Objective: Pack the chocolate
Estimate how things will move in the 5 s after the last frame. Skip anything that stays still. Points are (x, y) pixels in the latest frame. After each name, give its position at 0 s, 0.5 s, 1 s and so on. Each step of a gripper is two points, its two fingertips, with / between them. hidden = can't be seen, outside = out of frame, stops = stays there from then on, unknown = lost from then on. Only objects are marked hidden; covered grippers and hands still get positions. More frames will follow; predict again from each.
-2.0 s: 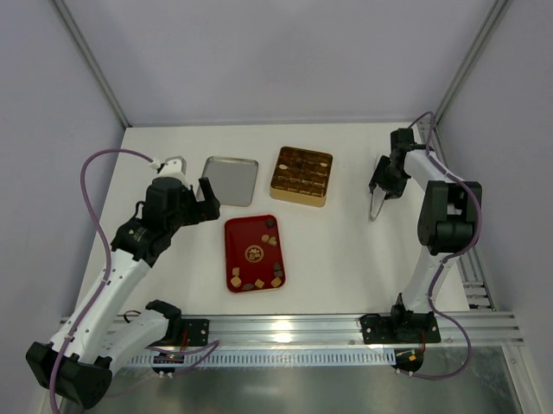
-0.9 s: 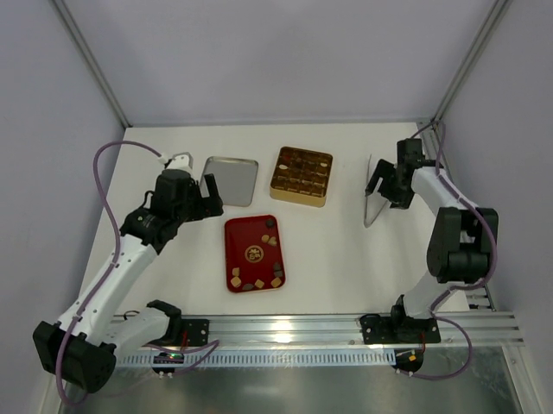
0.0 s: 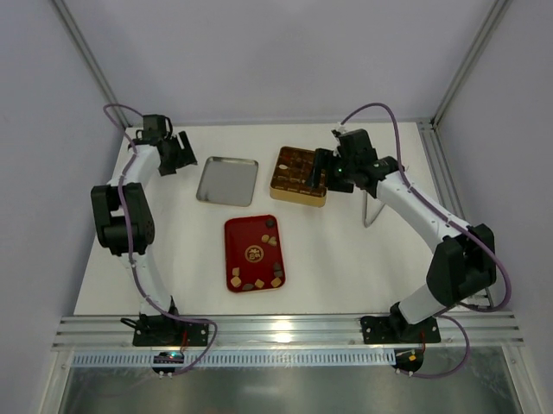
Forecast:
robot's left gripper: (178, 172)/(197, 164) (187, 169)/(203, 163) (197, 174)/(210, 172) (203, 178)/(204, 177) (203, 180)/(203, 180) (197, 176)/(203, 173) (201, 185)/(208, 182) (205, 184)/(205, 183) (200, 185)/(200, 185) (198, 183)/(198, 183) (198, 181)/(198, 180)
robot's right gripper: (306, 185)/(328, 188) (283, 172)/(304, 173) (273, 170)/(293, 171) (264, 172)/(284, 173) (256, 174)/(275, 174) (254, 173)/(273, 173) (252, 172)/(271, 172) (250, 172)/(268, 172) (247, 173)/(265, 173) (245, 172)/(262, 173) (242, 176)/(259, 176)

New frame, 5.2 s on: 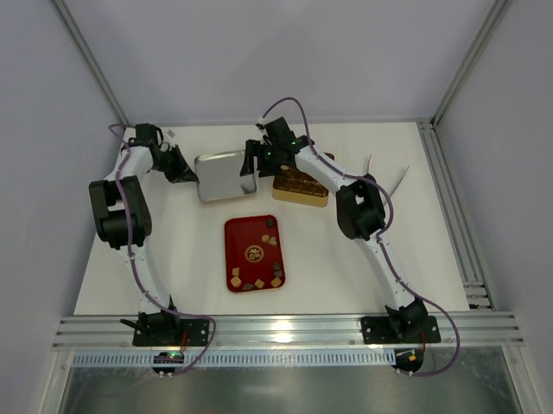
bear-print tin lid with silver underside: (226, 176) (227, 175) (228, 171) (230, 164) (247, 157) (264, 153) (267, 157) (269, 160) (275, 156) (283, 144) (289, 137)
robot's left gripper: (198, 179)/(198, 179) (199, 179)/(199, 178) (200, 178)/(200, 178) (197, 178)/(205, 172) (194, 157)/(215, 155) (249, 174)/(270, 189) (259, 170)/(274, 189) (264, 167)/(272, 180) (271, 173)/(272, 175) (279, 160)/(281, 161) (290, 141)/(291, 142)
robot's right gripper: (242, 176)/(259, 176) (236, 175)/(251, 179) (236, 171)/(242, 174) (239, 164)/(240, 165) (255, 155)/(256, 156) (279, 153)/(280, 154) (280, 159)/(282, 160) (284, 162)/(286, 163) (284, 159)/(289, 165) (318, 122)/(330, 141) (348, 124)/(363, 142)

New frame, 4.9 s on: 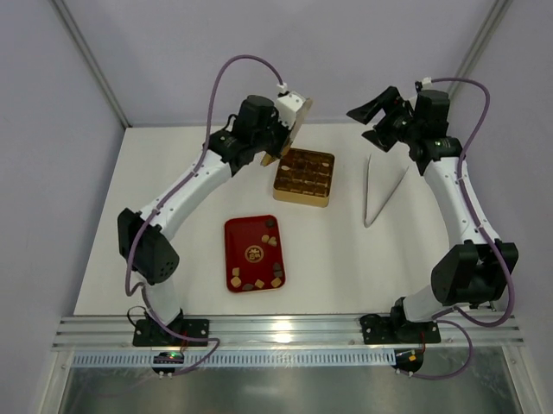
bear-print tin lid with silver underside: (287, 132) (297, 147) (309, 149) (307, 155) (306, 160) (305, 165) (302, 168) (298, 170) (294, 172) (291, 174) (286, 174)
robot's left gripper: (287, 141)/(289, 142) (296, 156)/(297, 155) (303, 147)/(303, 146) (302, 154)/(302, 153) (301, 161)/(301, 160) (300, 165)/(300, 164) (296, 170)/(297, 167) (290, 173)/(294, 165) (283, 174)/(288, 164) (279, 175)/(285, 167) (273, 176)/(282, 167)
robot's right gripper: (349, 114)/(363, 133) (344, 140)/(360, 156) (332, 153)/(349, 168) (330, 157)/(347, 171) (326, 161)/(343, 175) (321, 166)/(338, 180) (317, 169)/(334, 181) (316, 169)/(332, 181) (316, 170)/(332, 181) (314, 170)/(330, 182) (313, 175)/(329, 186)

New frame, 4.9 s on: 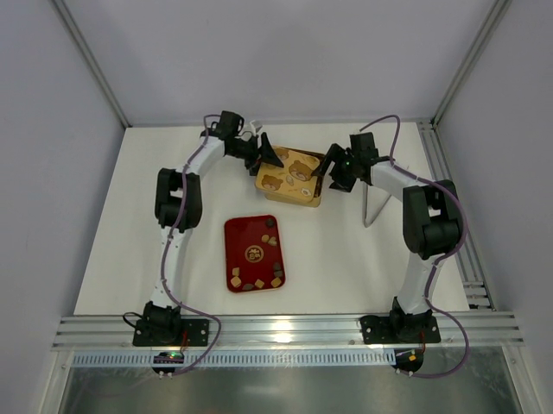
robot's left gripper: (274, 176)/(283, 167) (269, 175)/(278, 166) (264, 174)/(273, 164) (260, 175)/(268, 166) (257, 178)/(266, 171) (259, 173)/(267, 167) (260, 168)/(268, 163) (255, 167)/(267, 159) (240, 170)/(250, 162) (258, 197)/(267, 192) (268, 202)/(276, 198)
robot's right gripper: (313, 175)/(330, 186) (312, 175)/(328, 186) (310, 174)/(326, 185) (304, 176)/(320, 186) (302, 178)/(318, 187) (303, 174)/(317, 183) (303, 175)/(316, 183) (304, 174)/(317, 181) (314, 155)/(329, 163) (311, 137)/(325, 144) (299, 127)/(312, 134)

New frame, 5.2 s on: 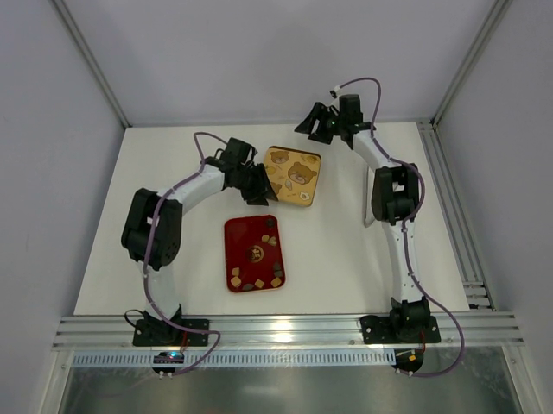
robot's left gripper: (269, 204)/(277, 200) (270, 208)/(278, 204) (273, 203)/(281, 199) (269, 204)/(278, 200) (260, 200)/(268, 196) (253, 194)/(262, 189) (242, 192)/(255, 184) (247, 188)/(259, 180) (250, 183)/(258, 177) (243, 178)/(258, 169) (230, 158)/(247, 149)
robot's right gripper: (295, 132)/(308, 138) (289, 142)/(300, 150) (289, 150)/(300, 157) (293, 154)/(304, 161) (300, 163)/(311, 171) (303, 171)/(314, 177) (299, 176)/(309, 182) (297, 178)/(307, 183) (297, 179)/(307, 183) (300, 176)/(315, 183) (317, 144)/(336, 151)

